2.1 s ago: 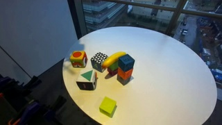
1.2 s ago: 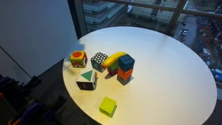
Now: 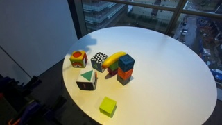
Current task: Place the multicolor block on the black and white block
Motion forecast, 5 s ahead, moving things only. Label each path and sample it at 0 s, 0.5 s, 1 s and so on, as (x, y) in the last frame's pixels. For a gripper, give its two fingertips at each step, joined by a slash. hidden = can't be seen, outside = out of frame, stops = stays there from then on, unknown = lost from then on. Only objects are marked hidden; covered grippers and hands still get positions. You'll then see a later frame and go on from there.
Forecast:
gripper: outside outside outside (73, 1)/outside (73, 2)/outside (76, 8)/(65, 6) (78, 20)/(66, 16) (78, 33)/(66, 28) (81, 42)/(70, 37) (81, 51)/(70, 47) (82, 53)/(70, 51)

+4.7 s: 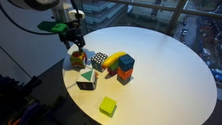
multicolor block with red circle: (78, 59) (78, 59) (78, 59) (78, 59) (79, 59) (80, 59) (81, 59) (81, 57) (80, 53) (83, 50) (89, 48)
gripper: (81, 52)/(70, 49) (82, 54)/(70, 51) (82, 54)/(70, 52) (82, 55)/(70, 52) (83, 57)/(72, 54) (85, 59)/(74, 56) (86, 58)/(78, 57) (85, 56)/(79, 55) (83, 52)/(77, 50) (86, 49)/(80, 46) (91, 47)/(86, 44)

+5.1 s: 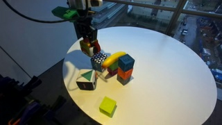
multicolor block with red circle: (90, 48) (94, 48) (96, 50) (97, 52) stops
gripper: (92, 46)/(87, 44) (96, 47)/(91, 44) (98, 49)/(93, 46) (100, 50)/(95, 47) (100, 51)/(95, 48) (103, 52)/(93, 46) (103, 52)/(93, 46) (103, 49)/(93, 44) (102, 43)/(91, 38) (93, 37)/(82, 32) (80, 38)/(70, 33)

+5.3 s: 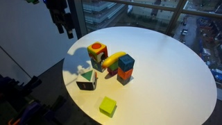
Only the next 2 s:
gripper: (71, 39)/(62, 34) (63, 30)/(54, 25) (56, 18)/(48, 14) (45, 13)/(35, 9) (33, 13)/(24, 9)

